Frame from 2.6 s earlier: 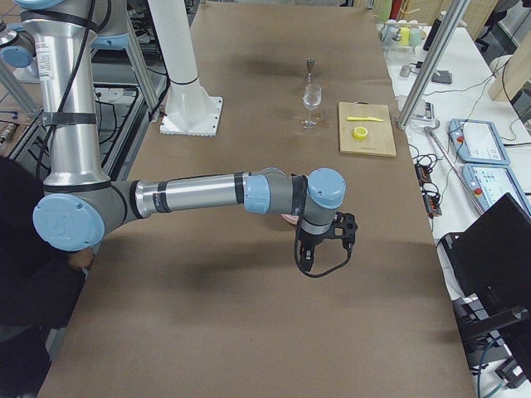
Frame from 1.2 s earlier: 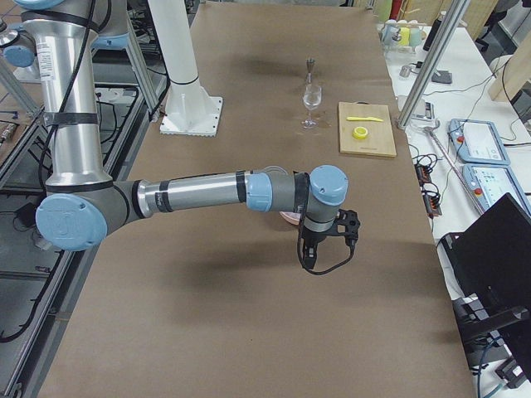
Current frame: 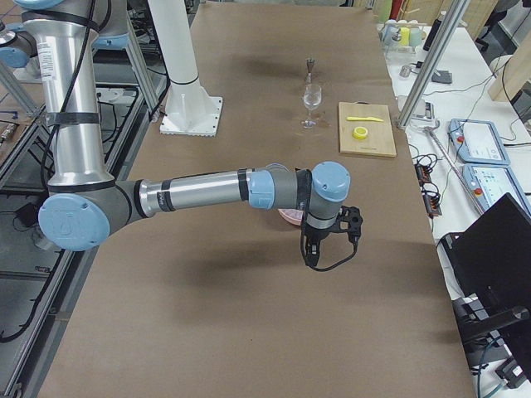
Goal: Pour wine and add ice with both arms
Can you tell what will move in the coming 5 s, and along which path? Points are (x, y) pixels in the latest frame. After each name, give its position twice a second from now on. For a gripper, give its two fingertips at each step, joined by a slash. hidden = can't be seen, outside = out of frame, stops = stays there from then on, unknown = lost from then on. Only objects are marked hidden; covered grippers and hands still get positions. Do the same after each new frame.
robot's left gripper: outside outside outside outside outside outside/(322, 1) (320, 15)/(321, 20) (309, 32)/(310, 42) (299, 46)/(302, 57) (296, 55)/(300, 66) (296, 61)/(301, 71)
robot's right gripper: (310, 234)/(309, 262) (310, 231)/(309, 260) (310, 230)/(309, 258) (309, 224)/(309, 253) (308, 223)/(308, 251) (306, 225)/(306, 253) (305, 229)/(304, 257) stops

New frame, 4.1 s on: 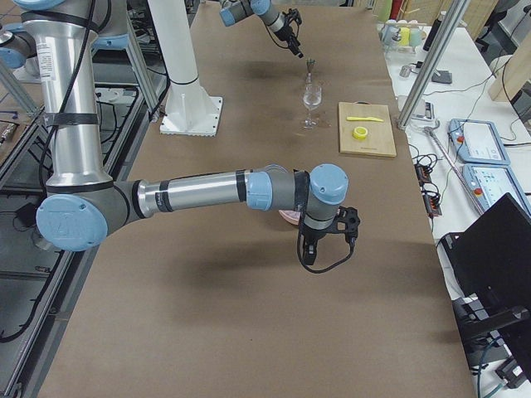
robot's left gripper: (298, 49)/(301, 59) (296, 56)/(300, 67) (296, 62)/(301, 73) (297, 67)/(303, 78) (302, 66)/(308, 76) (303, 67)/(309, 78) (303, 67)/(310, 77) (306, 66)/(313, 75) (308, 67)/(313, 74) (311, 72)/(314, 76) (314, 70)/(316, 72)

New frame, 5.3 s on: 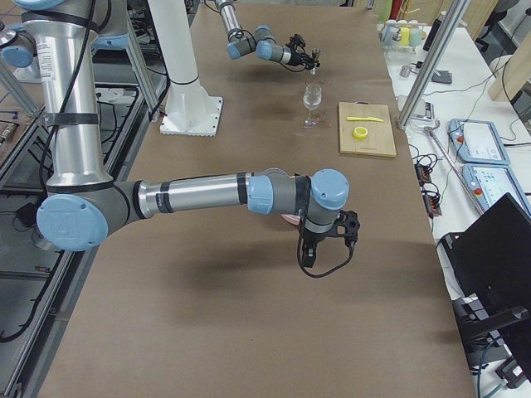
steel jigger: (315, 61) (312, 62) (308, 63) (305, 64) (304, 66) (303, 67) (303, 68) (305, 67) (308, 67) stops
robot's left gripper: (317, 63)/(319, 65) (317, 58)/(317, 60) (311, 66)/(310, 69) (304, 75)/(302, 77) (302, 75)/(300, 78) (302, 74)/(299, 77) (305, 74)/(302, 77) (307, 74)/(304, 78) (308, 70)/(305, 74) (309, 68)/(306, 71) (311, 66)/(308, 69)

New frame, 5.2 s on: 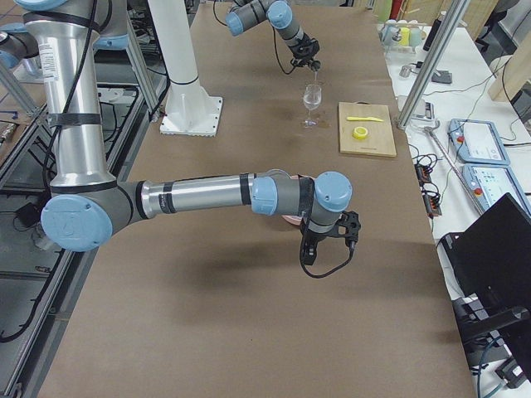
steel jigger: (312, 65) (313, 63) (313, 62) (314, 59) (316, 52) (320, 42) (321, 35) (316, 31) (308, 39) (299, 48) (297, 55)
robot's left gripper: (312, 65)/(309, 68) (314, 60)/(311, 63) (315, 57)/(311, 60) (316, 57)/(312, 60) (313, 50)/(310, 53) (319, 39)/(317, 43) (321, 42)/(320, 46) (317, 36)/(317, 39) (308, 46)/(309, 49) (300, 54)/(300, 56) (300, 59)/(301, 61)
robot's right gripper: (308, 231)/(306, 259) (307, 233)/(304, 261) (307, 233)/(304, 261) (308, 231)/(306, 259) (313, 223)/(310, 251) (314, 213)/(311, 241) (315, 207)/(311, 234) (314, 203)/(310, 229) (314, 199)/(309, 225) stops

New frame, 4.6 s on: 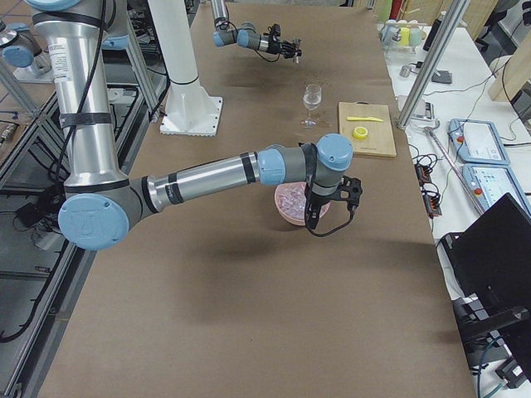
steel jigger: (297, 51) (297, 56) (296, 61) (296, 62) (295, 64) stops
robot's left gripper: (300, 54)/(300, 56) (300, 60)/(301, 63) (299, 64)/(300, 66) (299, 64)/(299, 66) (299, 65)/(299, 68) (298, 65)/(299, 69) (297, 64)/(298, 70) (296, 62)/(296, 72) (294, 62)/(294, 72) (287, 64)/(287, 74) (279, 59)/(278, 68)

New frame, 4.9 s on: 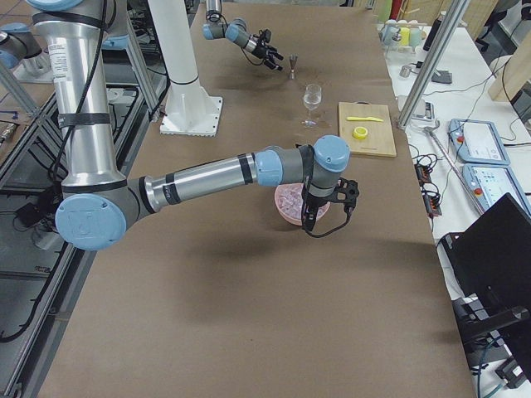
robot's left gripper: (280, 59)/(279, 69) (273, 53)/(271, 62) (273, 41)/(270, 52) (300, 28)/(296, 42) (331, 6)/(325, 21) outside/(334, 8) outside/(334, 6) outside/(334, 5) stops
robot's right gripper: (311, 202)/(306, 228) (311, 203)/(308, 228) (311, 197)/(309, 222) (308, 184)/(308, 208) (306, 172)/(310, 195) (304, 177)/(310, 197) (308, 189)/(314, 208) (308, 190)/(314, 208) (303, 192)/(309, 208) (302, 195)/(307, 211) (301, 198)/(305, 211)

